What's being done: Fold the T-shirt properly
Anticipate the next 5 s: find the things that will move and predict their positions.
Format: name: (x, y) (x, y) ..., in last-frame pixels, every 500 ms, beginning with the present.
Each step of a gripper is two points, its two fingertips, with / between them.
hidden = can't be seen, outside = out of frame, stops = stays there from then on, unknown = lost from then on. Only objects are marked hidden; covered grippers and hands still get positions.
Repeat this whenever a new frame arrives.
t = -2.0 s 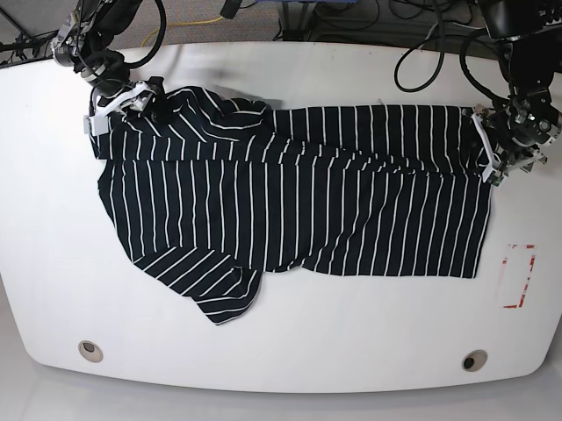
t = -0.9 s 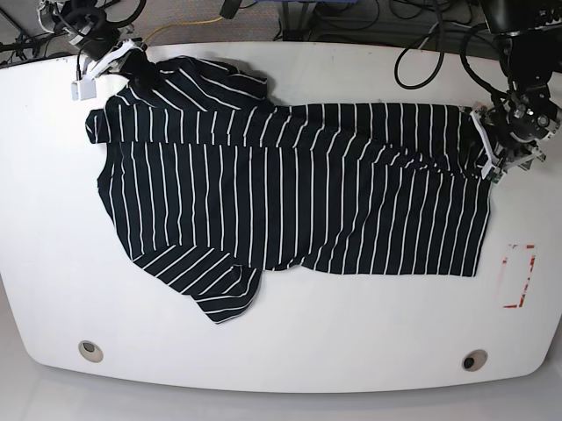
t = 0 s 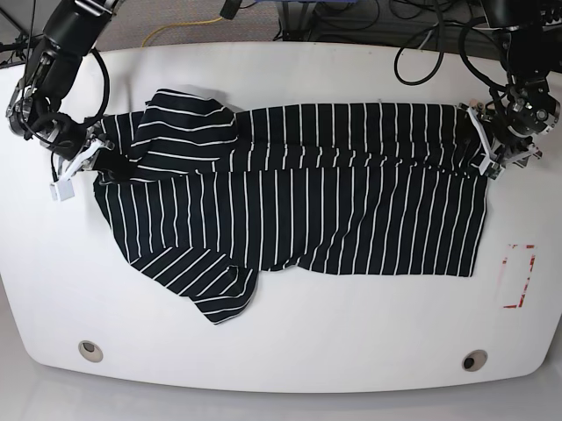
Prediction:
black T-shirt with white stripes: (283, 192) (281, 195) (281, 195) (281, 195) (281, 192) (281, 184) (281, 170) (285, 145) (288, 142) stops
robot's left gripper: (494, 165)/(468, 151) (492, 164)/(466, 149) (486, 166)/(459, 151) (501, 154)/(473, 145) (501, 150)/(471, 141) (501, 140)/(479, 135) (490, 116)/(488, 116) (500, 95)/(492, 93) (516, 112)/(489, 102) (487, 124)/(459, 113) (476, 130)/(449, 118)
robot's right gripper: (125, 182)/(124, 182) (118, 201)/(115, 201) (111, 173)/(78, 176) (119, 139)/(91, 142) (98, 139)/(73, 136) (107, 143)/(94, 141) (98, 113)/(95, 113) (106, 89)/(92, 90) (142, 92)/(115, 98) (165, 101)/(136, 108) (152, 102)/(147, 103)

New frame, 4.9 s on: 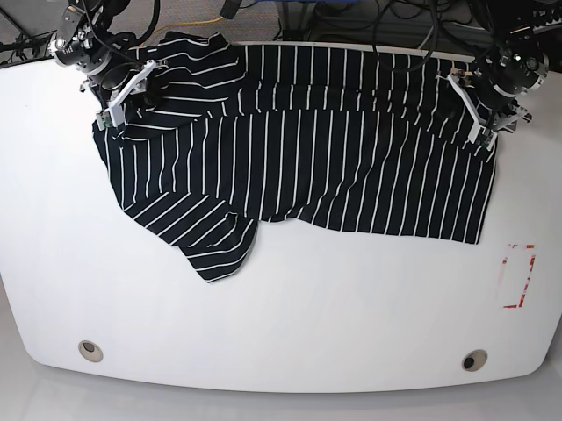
robot's left gripper: (477, 132)/(450, 120) (474, 123)/(448, 113) (475, 124)/(449, 115) (497, 127)/(469, 119) (526, 163)/(497, 160) (527, 211)/(498, 206) (524, 225)/(497, 222) (516, 227)/(485, 228) (499, 234)/(463, 239) (470, 243)/(450, 244) (465, 248)/(464, 248)
robot's right gripper: (156, 105)/(143, 107) (123, 95)/(123, 95) (112, 100)/(93, 100) (95, 122)/(76, 122) (106, 177)/(88, 177) (115, 217)/(100, 216) (137, 222)/(122, 221) (157, 224)/(153, 224) (155, 223)/(155, 223) (155, 224)/(154, 224) (146, 240)/(145, 240)

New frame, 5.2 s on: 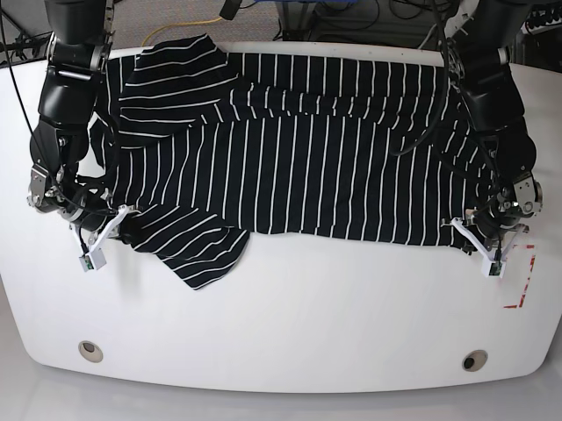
black T-shirt with white stripes: (287, 151) (284, 147) (283, 120) (285, 109) (285, 109) (285, 109) (285, 109) (286, 108) (287, 106) stops
robot's left gripper: (473, 257)/(471, 257) (494, 229)/(493, 229) (500, 155)/(499, 155) (504, 127)/(491, 123) (523, 159)/(489, 146) (497, 136)/(465, 122) (493, 124)/(462, 111) (492, 125)/(461, 111) (482, 126)/(451, 112) (476, 134)/(447, 122) (476, 137)/(447, 126)
robot's right gripper: (139, 243)/(138, 243) (114, 231)/(114, 232) (111, 174)/(110, 174) (122, 119)/(104, 124) (118, 156)/(80, 168) (149, 192)/(115, 199) (171, 188)/(144, 193) (163, 187)/(162, 187) (152, 155)/(151, 156) (120, 123)/(119, 123) (98, 97)/(97, 97)

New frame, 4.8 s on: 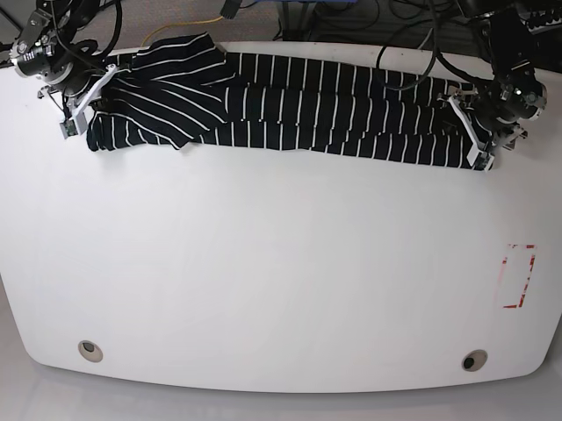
black T-shirt with white stripes: (288, 103) (289, 104) (290, 105) (291, 105) (291, 105) (291, 105) (289, 108) (261, 112) (246, 112) stops
robot's left gripper: (476, 137)/(446, 125) (477, 139)/(448, 127) (496, 150)/(466, 143) (522, 143)/(490, 140) (520, 121)/(489, 126) (499, 132)/(479, 134) (483, 128)/(482, 128) (385, 130)/(383, 129) (323, 120)/(321, 118) (313, 121)/(308, 114) (288, 141)/(276, 120)
robot's right gripper: (106, 107)/(106, 108) (86, 92)/(55, 94) (124, 114)/(92, 118) (155, 107)/(140, 107) (157, 114)/(143, 115) (156, 116)/(142, 116) (146, 124)/(141, 124) (153, 138)/(148, 139) stops

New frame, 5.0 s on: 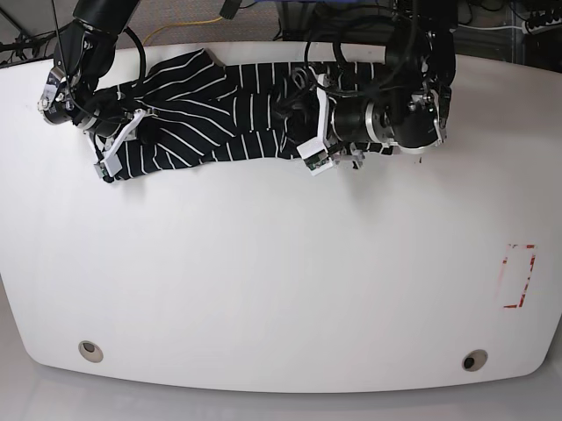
black T-shirt with white stripes: (243, 112) (241, 113) (239, 114) (236, 114) (235, 122) (235, 132) (239, 140) (256, 144) (273, 147) (285, 149) (291, 145)
robot's left gripper: (288, 141)/(276, 120) (372, 164)/(353, 145) (384, 127)/(382, 126) (374, 120)/(372, 119) (377, 143)/(375, 142) (383, 166)/(381, 165) (366, 169)/(365, 169) (358, 170)/(357, 170) (357, 169)/(355, 168) (355, 169)/(354, 168) (371, 172)/(369, 172)
robot's right gripper: (154, 142)/(149, 143) (149, 160)/(127, 165) (101, 160)/(71, 156) (102, 153)/(78, 143) (142, 157)/(122, 150) (130, 145)/(127, 144) (143, 167)/(141, 167) (230, 176)/(228, 177) (285, 175)/(282, 177) (309, 167)/(281, 183) (337, 160)/(308, 187)

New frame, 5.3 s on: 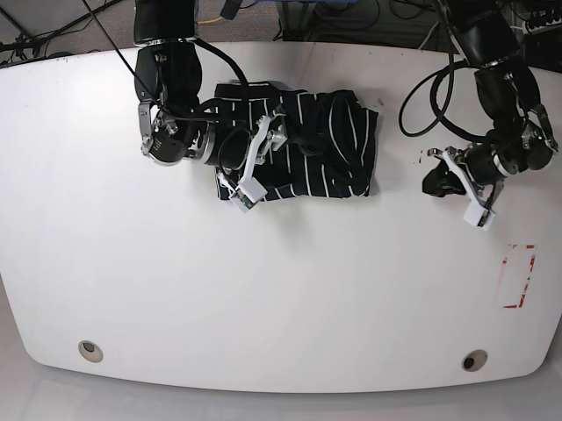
black T-shirt with white stripes: (294, 143) (294, 143) (294, 143) (291, 153) (288, 160) (290, 156) (290, 156) (295, 158) (313, 163) (341, 173) (358, 179)
robot's left gripper: (431, 201)/(429, 200) (419, 194)/(417, 193) (410, 156)/(408, 154) (408, 141)/(407, 139) (356, 141)/(355, 139) (316, 139)/(315, 136) (300, 145)/(298, 143) (332, 163)/(330, 162) (356, 203)/(354, 201) (400, 238)/(398, 236) (386, 227)/(365, 212)
robot's right gripper: (321, 156)/(293, 183) (297, 171)/(276, 193) (334, 182)/(315, 203) (342, 207)/(328, 220) (290, 231)/(274, 246) (268, 211)/(252, 224) (252, 197)/(236, 209) (236, 187)/(221, 198) (259, 158)/(245, 170) (324, 150)/(310, 164) (298, 174)/(284, 188)

